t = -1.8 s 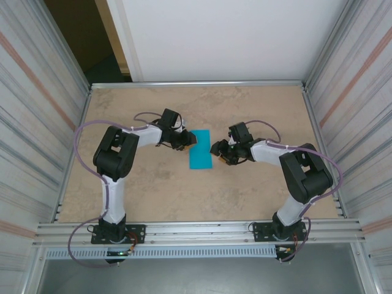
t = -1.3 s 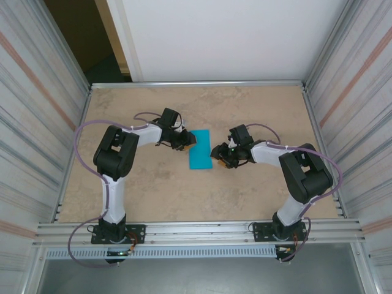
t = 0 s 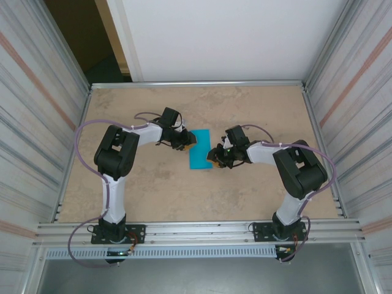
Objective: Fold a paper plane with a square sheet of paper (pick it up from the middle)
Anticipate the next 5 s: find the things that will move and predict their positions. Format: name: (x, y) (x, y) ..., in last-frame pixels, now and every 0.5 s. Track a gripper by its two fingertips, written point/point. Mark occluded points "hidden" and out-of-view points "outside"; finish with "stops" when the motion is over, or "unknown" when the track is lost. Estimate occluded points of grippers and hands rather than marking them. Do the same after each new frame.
robot's left gripper: (193, 146)/(196, 144) (193, 146)/(196, 144) (193, 146)/(197, 144) (195, 138)/(198, 137) (194, 143)/(197, 142) stops
robot's right gripper: (207, 159)/(210, 161) (208, 160)/(209, 161) (210, 162)/(210, 163) (210, 161)/(210, 161) (209, 159)/(209, 159) (201, 154)/(201, 155) (198, 153)/(198, 153) stops

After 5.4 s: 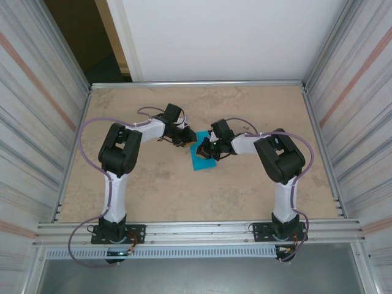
robot's left gripper: (194, 143)/(197, 142) (194, 143)/(197, 142) (194, 143)/(197, 142) (193, 143)/(196, 141) (176, 126)/(181, 123) (181, 144)/(184, 142) (192, 151)/(193, 151) stops

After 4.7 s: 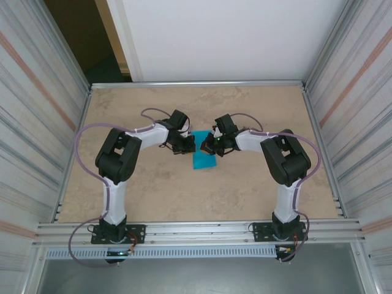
robot's left gripper: (194, 152)/(194, 152) (195, 151)/(195, 151) (195, 151)/(195, 151) (195, 151)/(195, 151) (194, 151)/(195, 151) (195, 150)/(195, 150) (196, 150)/(196, 150) (196, 150)/(196, 150) (197, 145)/(198, 145) (203, 156)/(204, 156) (203, 160)/(204, 160)
robot's right gripper: (201, 149)/(201, 150) (204, 153)/(205, 153) (213, 153)/(213, 153) (201, 147)/(201, 148) (218, 148)/(218, 148) (202, 148)/(203, 148) (202, 152)/(202, 152) (206, 151)/(206, 151) stops

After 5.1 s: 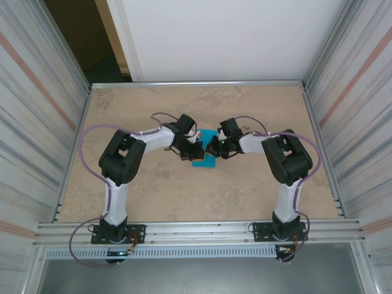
folded turquoise paper: (205, 148) (205, 148) (205, 148) (205, 148) (205, 148) (205, 148) (207, 149) (207, 149) (218, 143) (225, 141) (223, 142)
robot's left gripper: (203, 160)/(204, 160) (204, 158)/(204, 158) (201, 160)/(202, 160) (199, 161)/(199, 161) (189, 168)/(189, 168) (196, 161)/(196, 161) (195, 164)/(195, 164) (194, 164)/(195, 164) (195, 164)/(195, 164) (199, 153)/(199, 153) (204, 152)/(205, 152)
robot's right gripper: (206, 152)/(206, 152) (206, 152)/(206, 152) (206, 152)/(206, 152) (206, 152)/(206, 152) (206, 152)/(206, 152) (206, 152)/(206, 152) (206, 153)/(207, 153) (200, 160)/(200, 160) (219, 150)/(219, 150) (217, 152)/(217, 152) (222, 142)/(222, 143)

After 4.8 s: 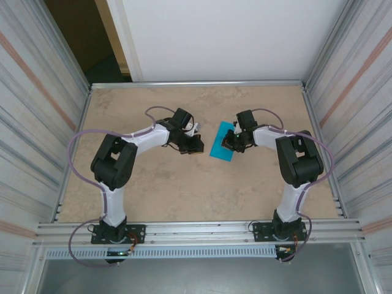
folded turquoise paper: (225, 141) (220, 144) (216, 147) (212, 150) stops
robot's left gripper: (203, 152)/(204, 152) (205, 153)/(206, 153) (202, 160)/(202, 160) (201, 162)/(201, 162) (203, 159)/(203, 159) (206, 150)/(207, 150) (203, 152)/(203, 152) stops
robot's right gripper: (222, 145)/(222, 146) (216, 148)/(216, 148) (206, 154)/(206, 154) (213, 153)/(213, 153) (226, 143)/(227, 143) (217, 149)/(223, 154) (213, 148)/(219, 154) (214, 151)/(218, 156) (214, 152)/(217, 156) (214, 151)/(216, 155) (215, 150)/(216, 152)

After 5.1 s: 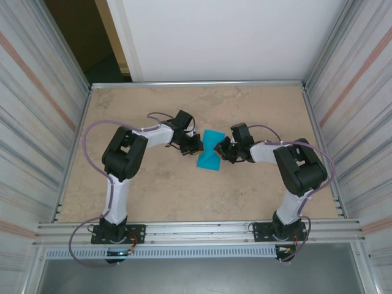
folded turquoise paper: (212, 149) (209, 140) (205, 130) (199, 113) (200, 113) (199, 115) (197, 117) (181, 126) (168, 136) (181, 141) (185, 142)
robot's left gripper: (202, 152)/(203, 152) (193, 145)/(196, 143) (177, 132)/(185, 123) (189, 128)/(195, 118) (194, 122)/(196, 116) (195, 118)/(196, 117) (194, 121)/(194, 120) (175, 123)/(176, 123) (171, 136)/(172, 137) (189, 149)/(195, 150) (166, 137)/(175, 132)
robot's right gripper: (215, 150)/(216, 152) (215, 147)/(215, 147) (210, 123)/(210, 123) (206, 107)/(206, 107) (208, 110)/(208, 111) (210, 110)/(211, 110) (216, 111)/(222, 118) (231, 117)/(241, 126) (235, 121)/(247, 130) (238, 123)/(250, 132) (203, 136)/(211, 139)

